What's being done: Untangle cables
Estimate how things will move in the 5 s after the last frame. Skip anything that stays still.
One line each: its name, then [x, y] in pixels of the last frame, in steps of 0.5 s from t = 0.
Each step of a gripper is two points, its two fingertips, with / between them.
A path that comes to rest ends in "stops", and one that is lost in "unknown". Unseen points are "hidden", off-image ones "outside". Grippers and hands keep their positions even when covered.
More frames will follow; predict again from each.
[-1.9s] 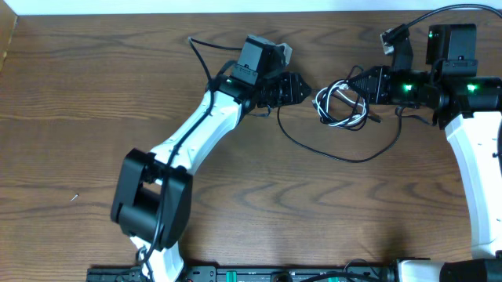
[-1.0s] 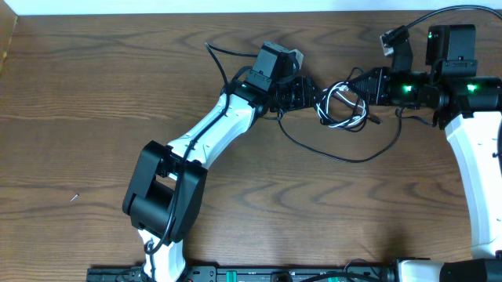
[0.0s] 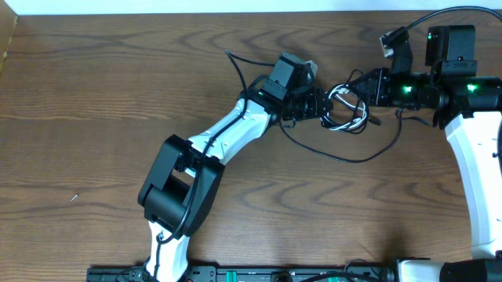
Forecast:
white cable: [344, 108] [327, 98] [322, 82] [314, 74] [296, 75] [285, 76] [284, 77] [278, 76] [274, 77] [278, 84] [301, 107]
long black cable: [350, 132] [343, 126] [341, 119] [337, 116] [325, 114] [319, 114] [318, 114] [316, 114] [313, 114] [313, 117] [326, 127]
thin black cable: [347, 108] [332, 100] [326, 85] [317, 76] [298, 77] [287, 78] [285, 78] [280, 78] [275, 80] [281, 86] [306, 104]
robot's left gripper: [321, 107]/[332, 106] [313, 98]/[316, 97] [307, 78]/[309, 77] [297, 69]/[299, 69] [282, 69]/[284, 68] [270, 74]/[272, 73] [270, 74]/[272, 73] [266, 72]/[268, 72] [264, 72]/[266, 71] [268, 71]/[270, 71] [206, 28]/[207, 28]
robot's right gripper: [350, 85]/[350, 85] [376, 98]/[376, 98] [397, 107]/[397, 107] [382, 110]/[383, 110] [370, 101]/[394, 109] [344, 75]/[371, 78] [301, 82]/[319, 84] [287, 91]/[300, 96] [282, 93]/[290, 97] [289, 103]/[289, 103] [320, 113]/[320, 113]

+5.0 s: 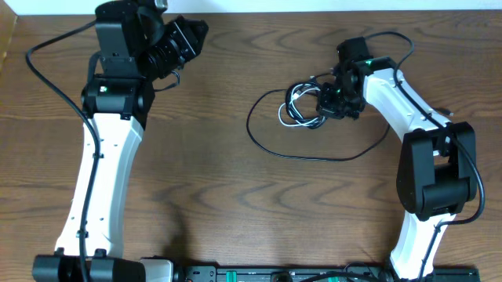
white cable: [301, 107] [288, 111] [288, 94] [300, 82] [300, 82] [300, 81] [300, 85] [304, 108] [334, 133] [339, 140] [340, 142]
long black cable: [326, 127] [317, 126] [319, 116] [329, 113] [331, 113] [333, 114] [337, 116] [354, 123] [369, 128] stops
thin black cable: [306, 104] [289, 107] [290, 88] [300, 78] [301, 79] [302, 79] [301, 84] [300, 105] [330, 131] [340, 137] [342, 138]
robot's left gripper: [206, 28]/[207, 28] [238, 60]/[239, 59] [275, 76]/[276, 75] [290, 84]/[292, 84] [306, 84]/[312, 85] [308, 87]/[313, 88] [292, 81]/[300, 81] [269, 84]/[278, 83] [262, 93]/[270, 93] [275, 90]/[284, 91] [306, 118]/[316, 121]
robot's right gripper: [320, 113]/[320, 113] [299, 109]/[299, 109] [300, 84]/[300, 84] [307, 70]/[307, 70] [306, 70]/[306, 70] [306, 70]/[306, 70] [306, 69]/[306, 69] [350, 77]/[350, 77] [374, 107]/[377, 108] [375, 110]/[407, 121] [387, 109]/[417, 124]

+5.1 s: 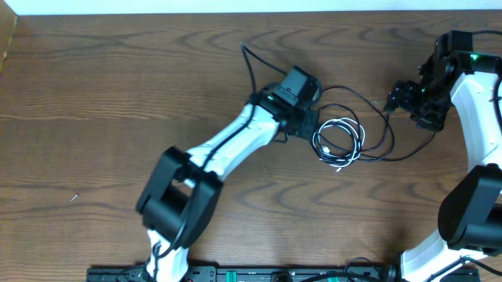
white cable: [340, 142] [340, 143] [342, 143] [342, 143] [338, 141] [325, 136] [310, 128] [288, 97] [277, 86] [280, 92] [285, 98]
long black cable: [369, 132] [369, 132] [370, 132] [370, 132] [369, 132] [365, 131] [358, 128] [335, 106] [326, 98] [331, 102] [338, 109]
thin black cable: [342, 138] [343, 139] [344, 139] [344, 139] [341, 137] [331, 131] [318, 121] [293, 88] [281, 75] [269, 80] [249, 88]
robot's left gripper: [305, 124]/[315, 127] [299, 136]/[312, 139] [300, 134]/[315, 136] [309, 135]/[326, 140] [312, 138]/[328, 144] [317, 143]/[318, 144] [290, 90]/[292, 90] [278, 60]/[280, 61] [271, 48]/[273, 48] [247, 45]/[249, 45] [183, 46]/[184, 45]
robot's right gripper: [385, 109]/[415, 123] [383, 108]/[413, 122] [383, 108]/[413, 121] [382, 108]/[413, 121] [382, 108]/[413, 121] [382, 107]/[413, 121] [347, 95]/[373, 100] [307, 70]/[329, 64] [285, 66]/[306, 63] [311, 81]/[334, 90] [332, 95]/[354, 101]

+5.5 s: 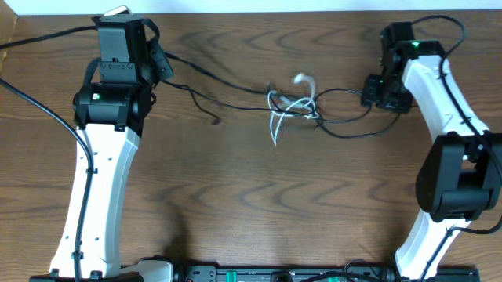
white cable: [291, 105] [278, 113] [265, 121] [253, 129] [252, 129] [246, 131] [259, 125] [312, 85] [359, 76] [376, 85] [361, 75]
long black cable: [345, 115] [331, 117] [316, 120] [302, 122] [302, 122] [300, 122] [304, 121] [333, 95] [367, 93] [381, 102] [366, 96]
thin black cable: [229, 96] [222, 102] [215, 108] [209, 114] [209, 114] [208, 114] [210, 112] [235, 100] [263, 114] [276, 130] [271, 127]
robot's left gripper: [142, 54]/[144, 54] [135, 58]/[137, 58] [142, 58]/[143, 57] [157, 64]/[159, 64] [158, 65]/[160, 65] [159, 68]/[160, 67] [160, 68]/[161, 68] [159, 76]/[160, 76] [169, 97]/[170, 96] [169, 105]/[170, 105] [158, 101]/[160, 101]
robot's right gripper: [369, 104]/[392, 109] [399, 112]/[414, 117] [393, 103]/[404, 107] [299, 97]/[318, 96] [264, 125]/[282, 123] [255, 130]/[262, 130] [277, 114]/[277, 114] [339, 59]/[339, 59] [391, 60]/[391, 60] [401, 66]/[401, 66] [387, 57]/[387, 57]

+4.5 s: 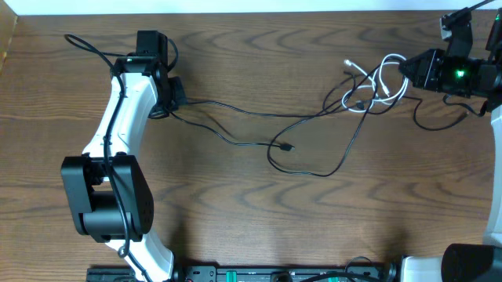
white cable: [376, 85] [361, 75] [348, 75] [331, 99] [356, 143] [365, 145] [368, 146] [368, 146] [368, 146] [367, 145] [351, 137]
long black cable: [381, 102] [366, 96] [358, 95] [359, 112] [376, 129] [378, 140] [380, 144] [380, 144] [380, 144] [379, 144] [372, 139]
thin black cable: [276, 130] [271, 127] [259, 128] [256, 131] [258, 136] [263, 136] [265, 136] [265, 136] [265, 136] [263, 134] [253, 127]
robot's left gripper: [169, 105]/[170, 105] [158, 101]/[160, 101] [161, 102]/[169, 101] [162, 73]/[171, 71] [158, 69]/[170, 66] [192, 70]/[203, 68] [290, 98]/[300, 101] [333, 133]/[345, 141] [342, 138]/[361, 153] [345, 150]/[361, 165] [335, 144]/[337, 146]
robot's right gripper: [401, 66]/[401, 66] [387, 57]/[387, 57] [359, 57]/[360, 57] [311, 79]/[318, 77] [296, 98]/[316, 92] [353, 88]/[382, 90] [391, 82]/[423, 91] stops

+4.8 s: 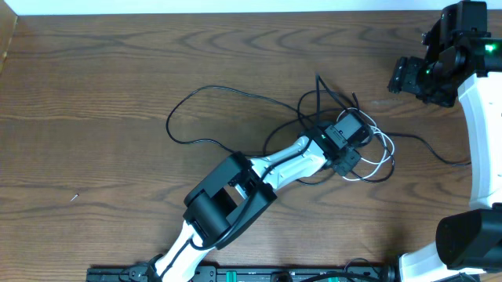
white cable: [365, 144] [329, 125] [304, 107] [289, 92] [285, 87] [244, 72] [216, 66] [202, 73] [193, 78] [206, 70] [209, 70]
long black cable: [379, 143] [362, 135] [346, 126] [334, 119] [327, 113] [296, 104] [285, 101] [272, 110] [263, 119] [269, 116] [273, 116]
thin black cable: [260, 132] [243, 120] [236, 115] [238, 114] [230, 115] [199, 101] [199, 89] [193, 92] [188, 95] [193, 94] [196, 95]
robot's left gripper: [346, 155]/[349, 158] [317, 102]/[320, 104] [281, 75]/[283, 75] [275, 66]/[277, 66] [248, 52]/[249, 52] [160, 24]/[162, 24] [139, 20]/[141, 19] [138, 22]/[139, 21] [191, 22]/[192, 22] [200, 18]/[201, 17] [206, 20]/[207, 19]
robot's right gripper: [391, 83]/[424, 93] [372, 79]/[407, 86] [336, 75]/[367, 76] [301, 85]/[325, 85] [328, 103]/[329, 103] [356, 107]/[356, 107] [392, 130]/[392, 130] [375, 125]/[381, 126] [316, 79]/[342, 73] [247, 79]/[267, 58] [226, 82]/[241, 63]

